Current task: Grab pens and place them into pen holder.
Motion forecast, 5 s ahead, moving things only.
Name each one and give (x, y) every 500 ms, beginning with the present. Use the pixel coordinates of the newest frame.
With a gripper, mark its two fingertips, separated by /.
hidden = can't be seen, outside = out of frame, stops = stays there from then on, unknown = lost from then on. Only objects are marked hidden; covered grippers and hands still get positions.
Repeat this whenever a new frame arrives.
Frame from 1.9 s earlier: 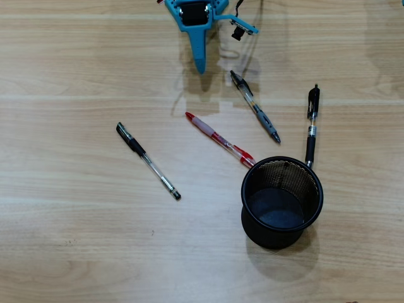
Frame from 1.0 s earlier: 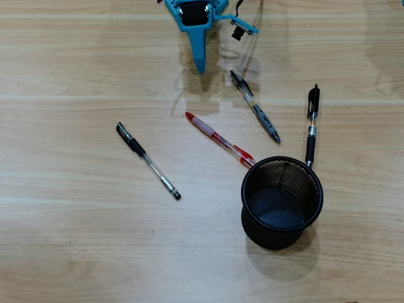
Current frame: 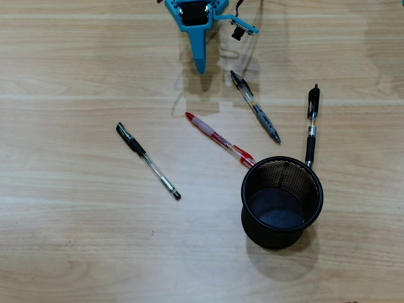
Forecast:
clear pen with black cap: (149, 161) (149, 161) (149, 161) (149, 161) (149, 161) (149, 161) (149, 161) (149, 161) (149, 161) (150, 160) (153, 152)
blue robot gripper: (201, 73)/(202, 71) (201, 73)/(202, 71) (199, 73)/(201, 71) (189, 49)/(191, 48) (177, 46)/(182, 47) (162, 80)/(168, 80) (148, 134)/(159, 128) (138, 156)/(156, 146) (135, 162)/(157, 149) (143, 162)/(158, 152) (150, 154)/(157, 149)

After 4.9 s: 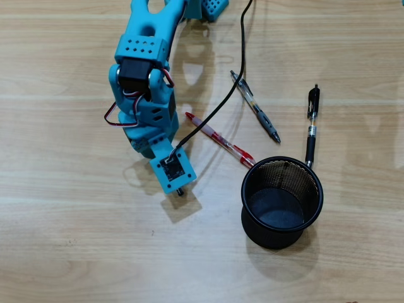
clear pen with black cap: (154, 156) (151, 134) (149, 112) (214, 98) (308, 103) (301, 154) (287, 185) (290, 204) (293, 211) stops
blue robot gripper: (150, 158)/(158, 153) (147, 137)/(155, 131) (143, 115)/(153, 110) (206, 103)/(217, 97) (297, 112)/(311, 105) (293, 162)/(307, 158) (281, 192)/(296, 188) (271, 205)/(294, 198) (260, 152)/(276, 147) (244, 96)/(250, 94) (222, 81)/(230, 79)

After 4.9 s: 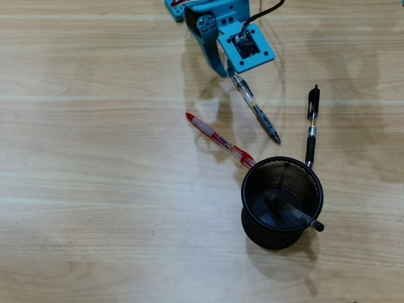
red pen: (222, 141) (222, 141) (222, 141) (222, 141) (222, 141) (222, 141) (222, 141) (222, 141) (223, 140) (216, 122) (201, 92)
blue robot gripper: (225, 76)/(231, 75) (212, 100)/(223, 95) (199, 124)/(216, 116) (215, 120)/(235, 109) (217, 126)/(237, 114) (206, 138)/(229, 123) (202, 144)/(224, 129) (206, 144)/(223, 131) (212, 141)/(222, 132) (205, 121)/(214, 114) (189, 90)/(199, 84)

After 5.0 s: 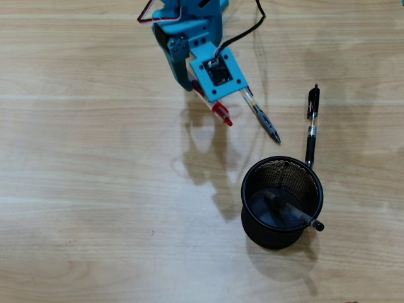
red pen: (201, 92) (238, 108) (275, 124) (302, 145) (289, 186) (282, 211) stops
blue robot gripper: (189, 90)/(199, 84) (227, 113)/(239, 107) (264, 136)/(278, 130) (291, 159)/(308, 153) (276, 180)/(299, 172) (262, 152)/(280, 146) (252, 74)/(259, 73) (255, 62)/(262, 61) (255, 92)/(266, 86) (239, 107)/(262, 95) (244, 115)/(262, 104)

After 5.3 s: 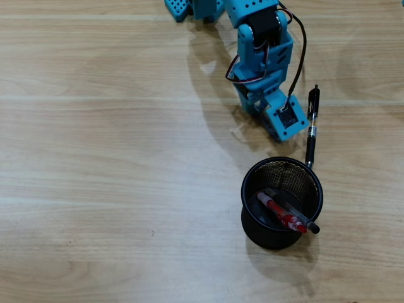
pen with grey grip: (256, 107) (255, 107) (242, 61) (245, 40) (281, 77) (296, 129) (290, 183) (288, 204) stops
blue robot gripper: (250, 114)/(261, 105) (249, 114)/(259, 106) (234, 67)/(247, 59) (236, 47)/(250, 40) (274, 87)/(289, 83) (289, 135)/(308, 129) (281, 172)/(309, 162) (292, 166)/(310, 160) (300, 133)/(308, 131) (297, 102)/(305, 101) (295, 72)/(301, 70)

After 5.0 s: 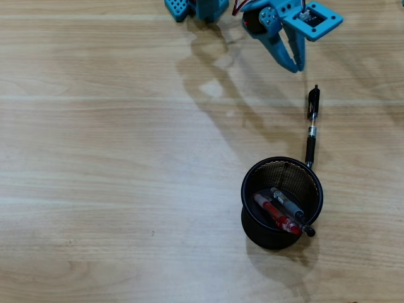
black retractable pen: (312, 128) (312, 128) (312, 128) (312, 128) (310, 129) (313, 130) (317, 124) (314, 97) (308, 76) (299, 90) (295, 101)
blue robot gripper: (295, 72)/(301, 70) (297, 86)/(308, 83) (300, 100)/(315, 97) (302, 114)/(322, 110) (301, 125)/(323, 120) (305, 133)/(323, 128) (311, 129)/(322, 124) (308, 102)/(319, 98) (302, 82)/(314, 78) (293, 96)/(308, 92) (290, 107)/(305, 100)

